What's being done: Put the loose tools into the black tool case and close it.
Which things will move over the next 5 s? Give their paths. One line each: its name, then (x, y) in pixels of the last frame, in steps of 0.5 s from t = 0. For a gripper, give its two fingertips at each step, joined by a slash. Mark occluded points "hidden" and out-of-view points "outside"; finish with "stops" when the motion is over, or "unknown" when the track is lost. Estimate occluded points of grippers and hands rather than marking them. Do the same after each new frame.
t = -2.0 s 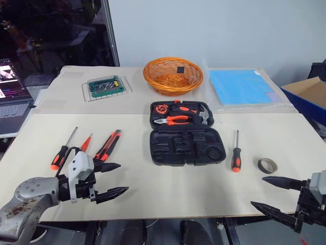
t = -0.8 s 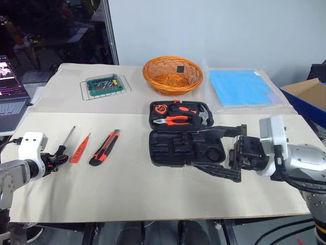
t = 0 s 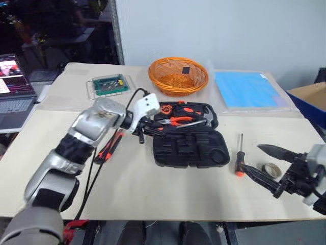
black and orange screwdriver: (176, 127) (179, 134) (177, 132) (175, 134) (174, 134) (175, 135) (178, 135) (177, 134) (175, 134) (175, 134) (174, 137)
black and orange screwdriver: (240, 159) (239, 158) (238, 157) (237, 156) (235, 156) (236, 156) (238, 158) (222, 150) (200, 141) (196, 139) (196, 144)
roll of black tape: (271, 171) (270, 170) (269, 168) (268, 167) (266, 167) (265, 166) hidden hidden (268, 168) stops
black tool case: (189, 136) (188, 136) (185, 133) (184, 134) (183, 134) (183, 135) (186, 135) (186, 135) (185, 134) (185, 134) (183, 137)
left gripper: (167, 126)/(169, 133) (171, 131)/(171, 136) (172, 127)/(172, 136) (173, 126)/(174, 135) (179, 130)/(180, 136) (177, 130)/(181, 144) (176, 137)/(182, 161) (161, 141)/(169, 164) (144, 146)/(153, 168) (139, 145)/(150, 167) (139, 144)/(149, 166)
right gripper: (257, 146)/(238, 164) (264, 148)/(243, 167) (262, 146)/(240, 166) (265, 147)/(242, 163) (269, 149)/(244, 160) (258, 154)/(239, 160) (246, 162)/(237, 166) (229, 152)/(224, 157) (208, 139)/(207, 145) (203, 136)/(202, 143) (206, 128)/(203, 140)

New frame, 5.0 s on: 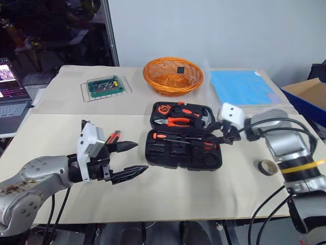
orange voltage tester pen: hidden hidden hidden hidden (81, 150) (93, 142) (173, 140) (172, 145) stops
left gripper: (139, 144)/(149, 166) (132, 143)/(144, 163) (113, 146)/(126, 159) (93, 149)/(107, 154) (76, 151)/(92, 150) (93, 140)/(99, 142) (168, 136)/(170, 143) (169, 142)/(169, 148) (168, 139)/(169, 147) (168, 128)/(168, 139) (169, 141)/(168, 146)
right gripper: (206, 128)/(203, 140) (198, 144)/(196, 149) (195, 142)/(192, 153) (193, 137)/(187, 157) (192, 132)/(184, 160) (196, 133)/(187, 160) (240, 147)/(227, 174) (248, 151)/(233, 177) (247, 149)/(231, 176) (245, 149)/(230, 176) (241, 149)/(227, 175)

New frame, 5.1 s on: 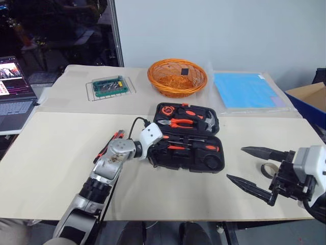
orange and black utility knife: (108, 148) (111, 148) (111, 148) (111, 148) (111, 148) (111, 148) (111, 148) hidden hidden (110, 146) (127, 138)
left gripper: (169, 144)/(168, 148) (169, 147)/(168, 150) (168, 144)/(167, 147) (168, 143)/(167, 146) (168, 146)/(168, 149) (170, 142)/(169, 144) (168, 139)/(167, 142) (176, 136)/(176, 139) (152, 139)/(157, 142) (103, 146)/(117, 152) (122, 137)/(133, 143)
right gripper: (240, 149)/(226, 175) (240, 149)/(226, 176) (238, 149)/(224, 175) (237, 149)/(223, 175) (236, 149)/(223, 175) (236, 149)/(223, 175) (236, 149)/(223, 175) (235, 149)/(222, 175) (231, 147)/(219, 174) (225, 144)/(214, 171) (227, 146)/(215, 173)

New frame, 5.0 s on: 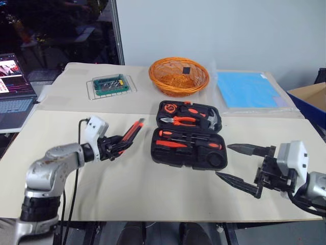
orange and black utility knife: (127, 138) (185, 153) (177, 155) (178, 156) (179, 158) (180, 158) (180, 159) (179, 159) (180, 159) (178, 158) (176, 157)
roll of black tape: hidden (272, 171) (272, 171) (272, 171) (272, 171) (272, 171) (272, 171) (272, 171) (272, 170) (259, 163) (225, 151)
left gripper: (122, 137)/(133, 143) (178, 149)/(182, 162) (171, 150)/(172, 160) (172, 149)/(173, 156) (177, 148)/(177, 151) (187, 144)/(188, 151) (197, 140)/(200, 150) (199, 140)/(204, 161) (197, 142)/(201, 169) (185, 143)/(190, 167) (163, 142)/(170, 166)
right gripper: (227, 146)/(215, 173) (251, 152)/(238, 181) (248, 154)/(234, 183) (245, 153)/(232, 182) (245, 153)/(231, 181) (260, 157)/(243, 179) (274, 160)/(254, 177) (281, 168)/(265, 177) (274, 168)/(262, 173) (259, 163)/(251, 167) (225, 153)/(220, 159)

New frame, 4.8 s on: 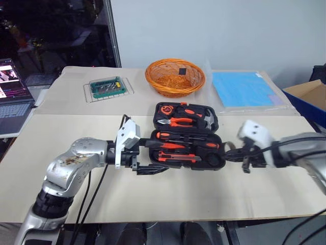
black and orange screwdriver: (178, 137) (177, 136) (177, 136) (179, 139) (178, 140) (177, 140) (170, 144) (162, 148) (161, 151) (165, 151) (165, 147)
black and orange screwdriver: (196, 144) (195, 144) (195, 143) (196, 148) (195, 149) (196, 149) (190, 151) (183, 154) (182, 156) (185, 157) (186, 154)
orange voltage tester pen: (171, 145) (170, 145) (170, 145) (170, 148) (169, 149) (168, 148) (162, 153) (155, 159) (154, 162) (157, 162) (157, 158)
orange and black utility knife: (177, 157) (176, 157) (176, 158) (176, 160) (175, 161) (174, 161) (168, 166) (162, 172) (162, 175) (165, 176) (164, 171)
roll of black tape: (228, 150) (221, 153) (217, 156) (215, 163) (213, 167) (211, 166) (207, 168) (202, 170) (202, 172) (205, 173) (204, 171)
black tool case: (186, 137) (186, 137) (186, 137) (187, 141) (186, 141) (185, 141) (178, 145) (171, 148) (171, 150) (174, 150) (175, 144)
left gripper: (164, 143)/(170, 168) (163, 141)/(170, 164) (161, 141)/(169, 164) (158, 141)/(167, 163) (149, 124)/(161, 138) (148, 123)/(156, 132) (143, 133)/(148, 142) (138, 143)/(141, 153) (137, 140)/(138, 148) (140, 125)/(141, 129) (140, 119)/(141, 123)
right gripper: (227, 152)/(223, 158) (222, 155)/(217, 161) (218, 158)/(213, 165) (215, 158)/(212, 172) (203, 138)/(203, 153) (223, 132)/(212, 139) (215, 136)/(207, 142) (204, 140)/(200, 146) (203, 135)/(200, 139) (204, 121)/(203, 126) (209, 121)/(208, 125)

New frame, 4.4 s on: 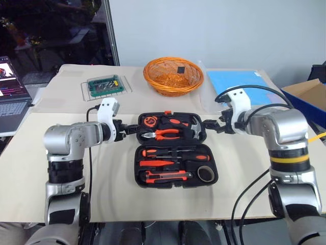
black and orange screwdriver: (165, 152) (165, 148) (166, 144) (166, 142) (166, 146) hidden hidden hidden hidden hidden hidden
orange voltage tester pen: (157, 163) (157, 159) (157, 154) (157, 152) (155, 155) hidden hidden hidden hidden hidden hidden
orange and black utility knife: (165, 176) (164, 172) (164, 167) (163, 165) (160, 169) hidden hidden hidden hidden hidden hidden
black tool case: (174, 151) (175, 145) (176, 139) (177, 138) (174, 154) (170, 155) (163, 142) (160, 135) stops
left gripper: (140, 126)/(141, 130) (140, 120)/(141, 124) (141, 114)/(142, 118) (138, 115)/(140, 121) (124, 143)/(128, 155) (127, 159)/(126, 180) (144, 155)/(145, 183) (151, 146)/(156, 168) stops
right gripper: (203, 121)/(202, 126) (208, 121)/(207, 125) (213, 121)/(212, 125) (218, 126)/(216, 130) (220, 163)/(216, 166) (212, 180)/(210, 182) (200, 147)/(199, 150) (191, 138)/(182, 145) (185, 146)/(171, 155) (182, 149)/(171, 155) (179, 149)/(171, 154)

